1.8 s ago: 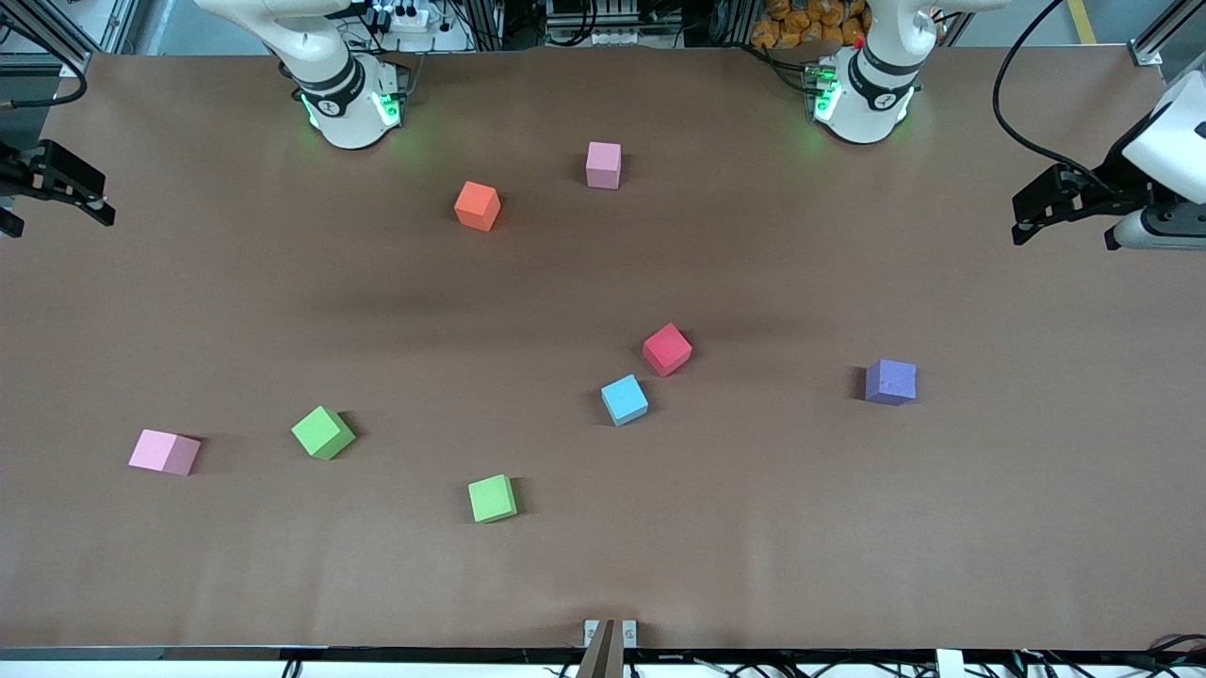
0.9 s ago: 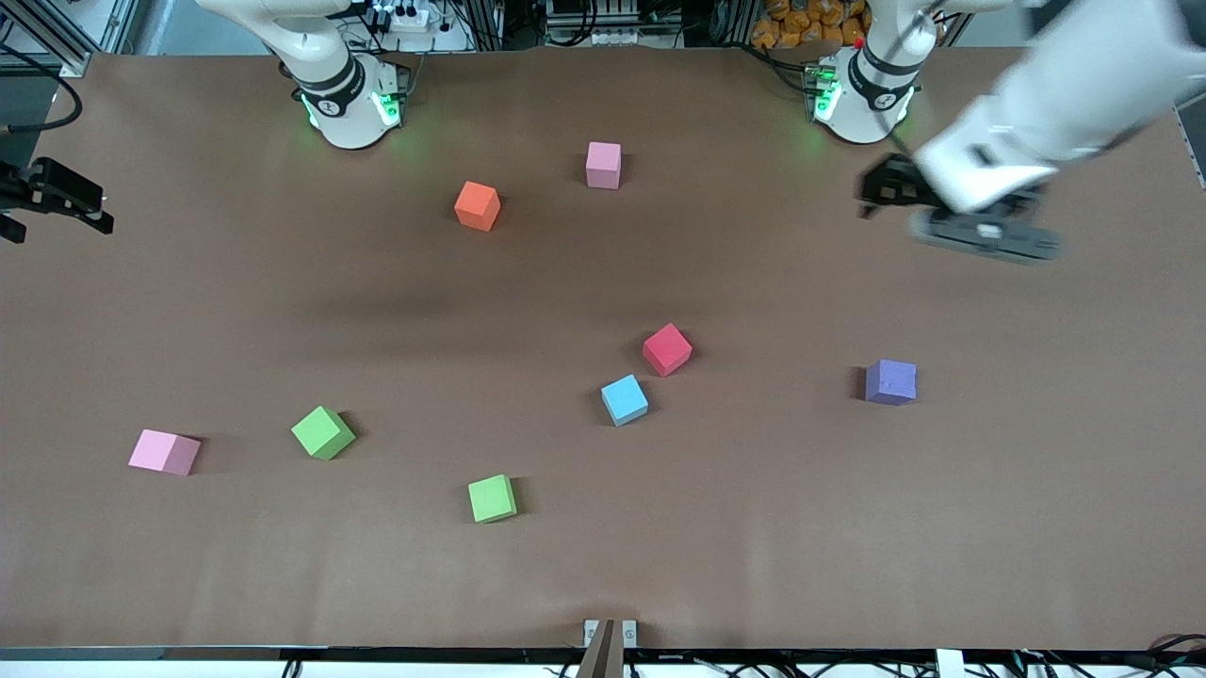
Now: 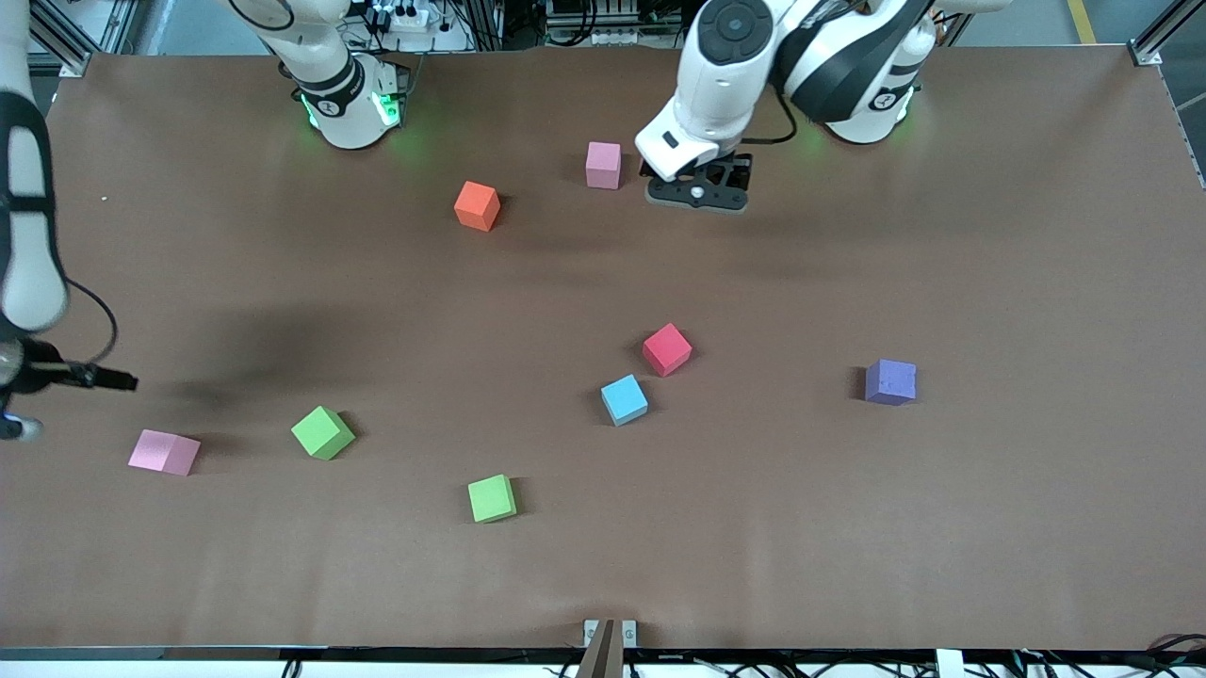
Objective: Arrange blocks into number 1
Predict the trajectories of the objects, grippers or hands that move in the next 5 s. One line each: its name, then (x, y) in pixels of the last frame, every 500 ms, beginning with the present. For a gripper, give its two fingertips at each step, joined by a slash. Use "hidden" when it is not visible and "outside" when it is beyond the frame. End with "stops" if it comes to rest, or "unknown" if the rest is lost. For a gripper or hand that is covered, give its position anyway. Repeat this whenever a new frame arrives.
pink block: (164, 452) (164, 452) (164, 452) (164, 452) (165, 451) (174, 448) (194, 434) (231, 404) (281, 377) (348, 359) (442, 327)
robot's left gripper: (660, 186)/(718, 194) (630, 176)/(683, 184) (592, 151)/(640, 161) (581, 141)/(626, 153) (578, 149)/(622, 161) (578, 153)/(622, 160) (588, 162)/(616, 164) (589, 171)/(616, 172) (583, 180)/(627, 179) (603, 223)/(652, 217) (727, 326)/(781, 325)
robot's right gripper: (78, 376)/(132, 384) (107, 417)/(157, 424) (108, 438)/(157, 446) (126, 446)/(173, 456) (139, 446)/(184, 455) (155, 451)/(184, 456) (166, 437)/(195, 441) (216, 397)/(247, 399) (269, 376)/(302, 375) (306, 370)/(339, 368) (411, 339)/(445, 338)

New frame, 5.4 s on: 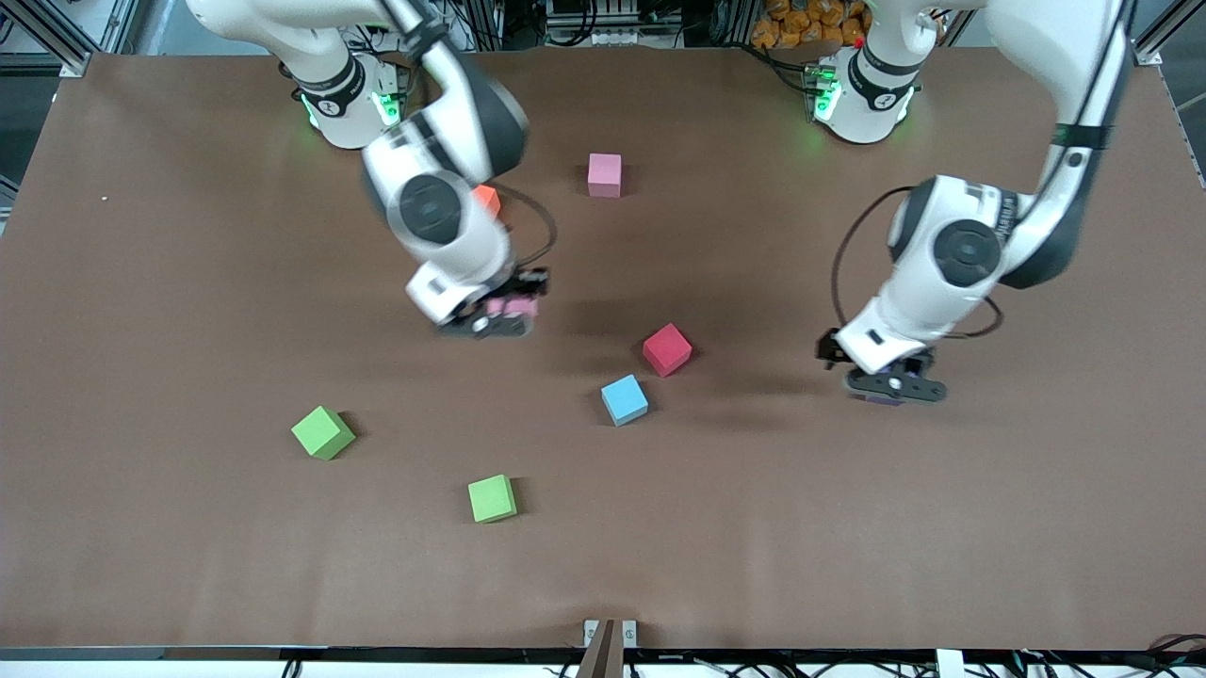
pink block: (511, 303) (533, 279) (555, 255) (577, 230) (592, 215) (592, 215) (598, 207) (602, 203) hidden hidden (601, 203)
purple block: (891, 382) (891, 382) (891, 382) (891, 382) (891, 382) (891, 384) (894, 386) (894, 386) (892, 385) (889, 384) (806, 365)
robot's left gripper: (834, 367)/(891, 376) (872, 373)/(926, 384) (869, 377)/(921, 385) (873, 380)/(925, 387) (877, 385)/(911, 389) (874, 386)/(905, 391) (883, 387)/(914, 392) (880, 387)/(911, 392) (880, 387)/(911, 392) (878, 385)/(910, 391) (790, 362)/(824, 365)
robot's right gripper: (499, 292)/(533, 291) (567, 236)/(598, 237) (583, 212)/(612, 213) (577, 214)/(605, 216) (577, 214)/(605, 216) (577, 214)/(605, 216) (583, 209)/(611, 212) (590, 201)/(618, 205) (587, 202)/(617, 207) (578, 207)/(623, 217) (487, 287)/(537, 296)

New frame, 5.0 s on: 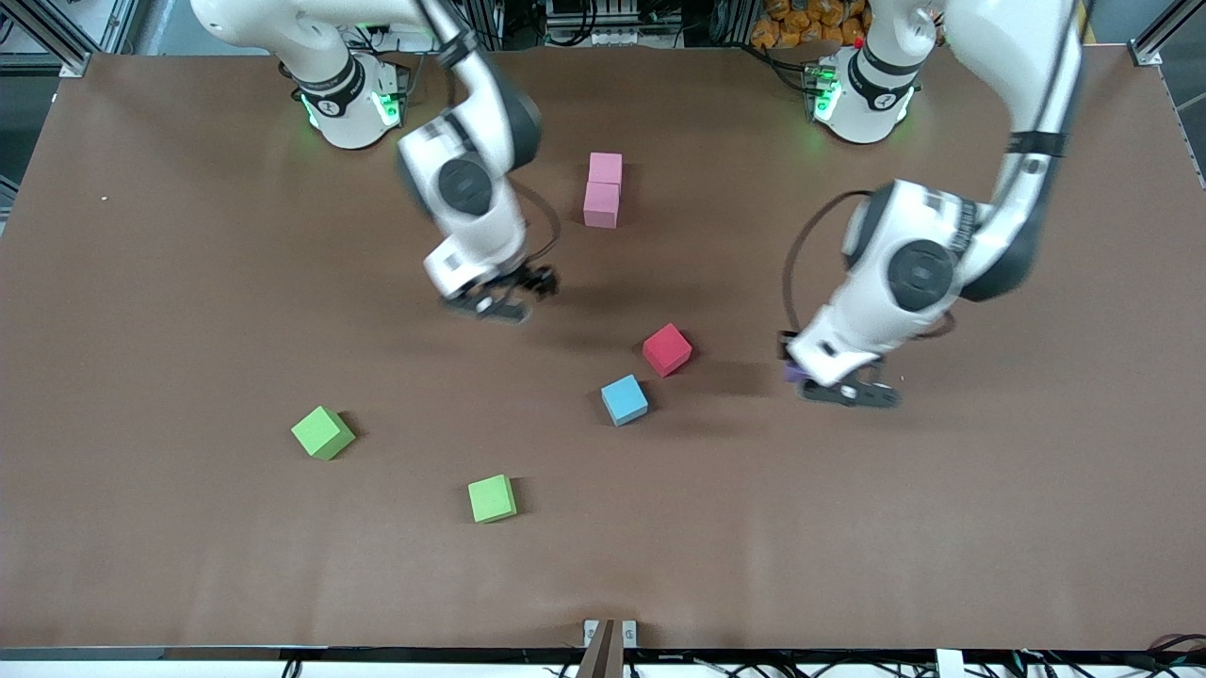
purple block: (806, 365) hidden hidden (607, 238) stops
green block: (322, 433) (322, 433) (322, 433) (322, 433) (323, 434) (324, 435) (324, 435) (337, 434) (423, 404) (528, 355) (594, 286)
robot's left gripper: (796, 363)/(830, 366) (656, 303)/(687, 301) (596, 263)/(625, 260) (581, 231)/(608, 228) (592, 233)/(620, 231) (591, 235)/(618, 233) (581, 235)/(624, 232) (601, 284)/(652, 274) (680, 342)/(733, 357) (660, 335)/(705, 362) (657, 328)/(697, 358)
robot's right gripper: (491, 284)/(542, 293) (364, 344)/(416, 341) (292, 406)/(345, 382) (276, 444)/(322, 406) (294, 458)/(336, 421) (296, 461)/(338, 425) (300, 452)/(340, 419) (317, 443)/(344, 422) (406, 417)/(436, 401) (518, 352)/(550, 347) (574, 286)/(604, 285)

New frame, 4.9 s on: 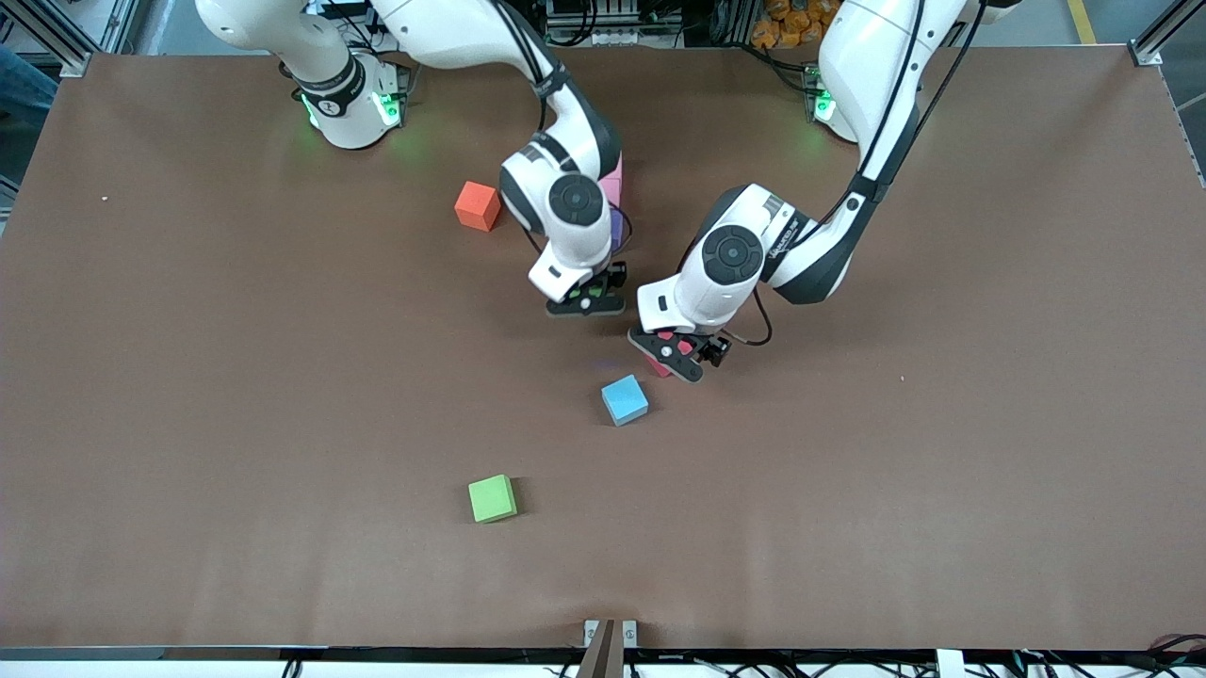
green block: (594, 290) (594, 271) (596, 269) (598, 265) (600, 261) (601, 260) (601, 260) (601, 260) hidden hidden hidden
red block: (667, 348) (667, 348) (668, 349) (678, 360) (688, 370) (692, 372) (683, 363) (632, 318) (621, 307) (613, 298) (606, 289)
robot's left gripper: (655, 328)/(697, 357) (652, 329)/(691, 359) (650, 332)/(688, 362) (655, 342)/(680, 361) (674, 357)/(700, 375) (682, 358)/(709, 374) (666, 351)/(697, 360) (614, 313)/(645, 314) (584, 291)/(613, 290) stops
robot's right gripper: (569, 294)/(600, 292) (575, 270)/(605, 270) (580, 268)/(610, 269) (584, 262)/(614, 263) (587, 258)/(617, 260) (584, 251)/(629, 257) (550, 280)/(598, 287) (403, 350)/(454, 355) (244, 373)/(296, 374) (196, 332)/(259, 326) (136, 287)/(210, 280)

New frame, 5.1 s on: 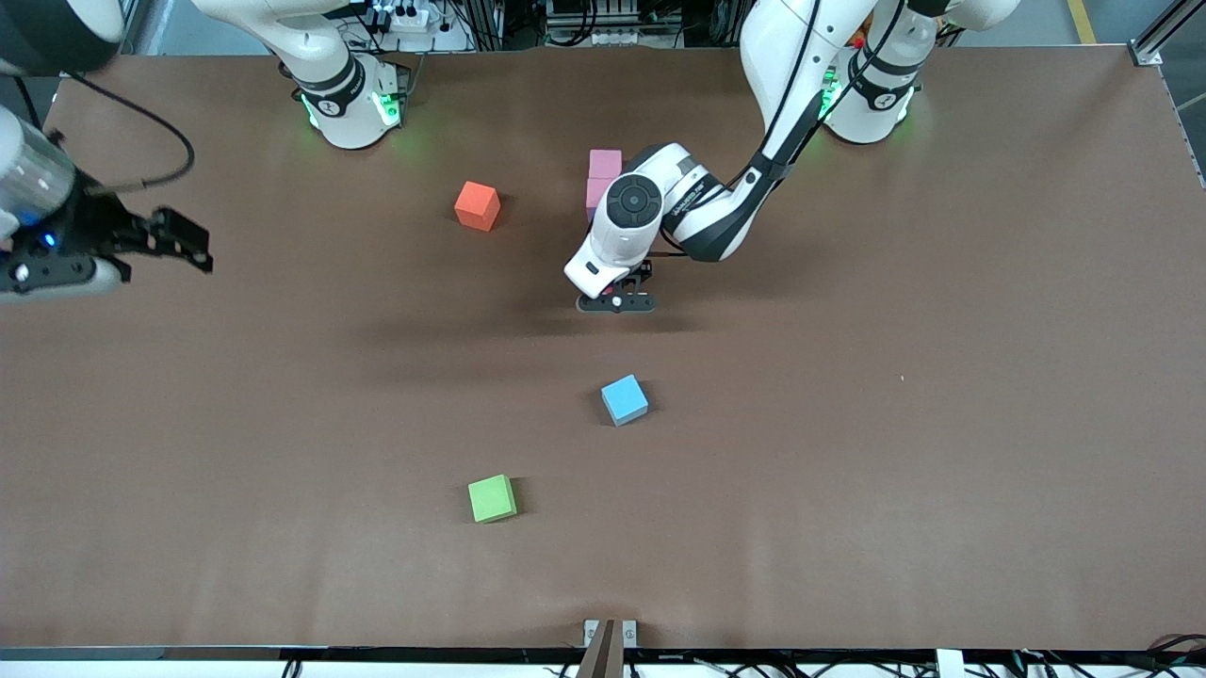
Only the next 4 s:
robot's left gripper: (588, 284)/(616, 284) (581, 284)/(627, 284) (607, 312)/(658, 306) (750, 340)/(810, 335) (915, 317)/(986, 322) (1022, 263)/(1100, 261) (1029, 235)/(1109, 230) (1021, 232)/(1101, 228) (1018, 222)/(1098, 218)
robot's right gripper: (133, 274)/(208, 265) (110, 224)/(191, 212) (83, 216)/(165, 204) (70, 241)/(152, 231) (64, 247)/(145, 240) (65, 249)/(144, 245) (64, 251)/(144, 247) (62, 252)/(142, 247) (51, 250)/(131, 247)

